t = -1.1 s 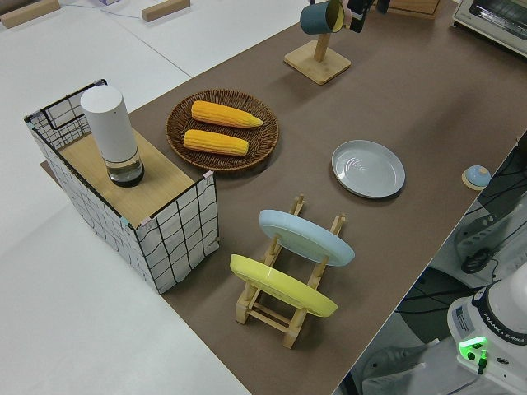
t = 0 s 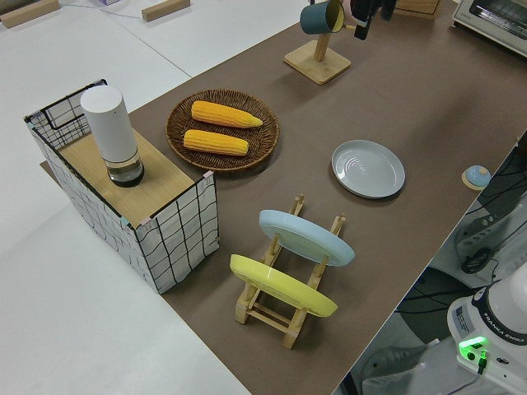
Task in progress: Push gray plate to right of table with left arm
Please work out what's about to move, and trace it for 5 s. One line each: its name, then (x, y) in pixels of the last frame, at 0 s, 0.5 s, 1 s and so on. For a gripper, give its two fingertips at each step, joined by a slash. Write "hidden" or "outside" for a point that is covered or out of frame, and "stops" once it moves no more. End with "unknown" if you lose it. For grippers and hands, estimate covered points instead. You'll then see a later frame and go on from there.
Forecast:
gray plate: (368, 169) (368, 169) (368, 169) (368, 169) (368, 169) (368, 169) (367, 170) (366, 171) (374, 156) (388, 134) (405, 108)
black robot gripper: (360, 38)/(386, 19) (355, 90)/(379, 71) (349, 142)/(373, 123) (345, 186)/(367, 167) (343, 196)/(364, 176) (341, 205)/(362, 185) (344, 200)/(357, 187) (346, 194)/(352, 188) (360, 179)/(365, 174) (380, 157)/(385, 152) (403, 131)/(407, 126)

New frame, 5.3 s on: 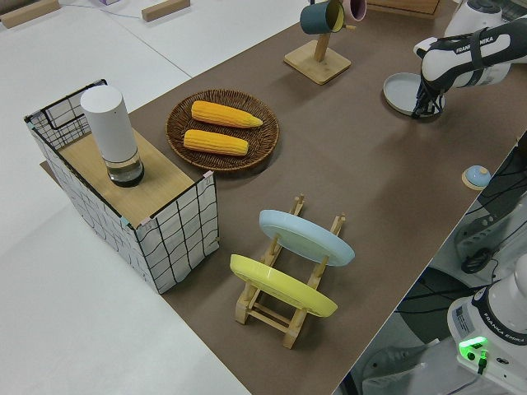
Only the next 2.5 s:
black robot gripper: (415, 117)/(419, 112) (418, 114)/(427, 106) (409, 106)/(421, 93) (393, 94)/(410, 78) (367, 84)/(389, 68) (352, 80)/(377, 63)

